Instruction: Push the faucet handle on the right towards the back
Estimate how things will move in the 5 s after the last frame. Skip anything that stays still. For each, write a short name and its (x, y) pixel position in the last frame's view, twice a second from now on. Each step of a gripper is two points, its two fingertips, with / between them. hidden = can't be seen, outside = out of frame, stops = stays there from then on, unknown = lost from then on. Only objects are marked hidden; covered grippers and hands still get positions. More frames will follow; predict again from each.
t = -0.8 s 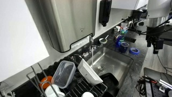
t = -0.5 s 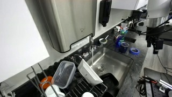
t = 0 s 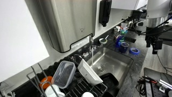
gripper: (149, 47)/(154, 54) (133, 48)/(136, 54) (119, 48)/(121, 54) (117, 48)/(119, 54) (114, 49)/(115, 54) (110, 48)/(111, 53) (106, 46)/(107, 51) (105, 46)/(105, 50) (104, 45)/(104, 50) (104, 46)/(104, 51) (103, 46)/(104, 51)

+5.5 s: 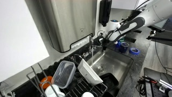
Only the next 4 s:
gripper: (102, 46)/(103, 51) (102, 46)/(102, 51) (102, 45)/(102, 50) (102, 44)/(103, 50) (102, 44)/(103, 49) (102, 43)/(103, 49) (102, 43)/(103, 48) (102, 43)/(104, 48) (108, 46)/(110, 51)

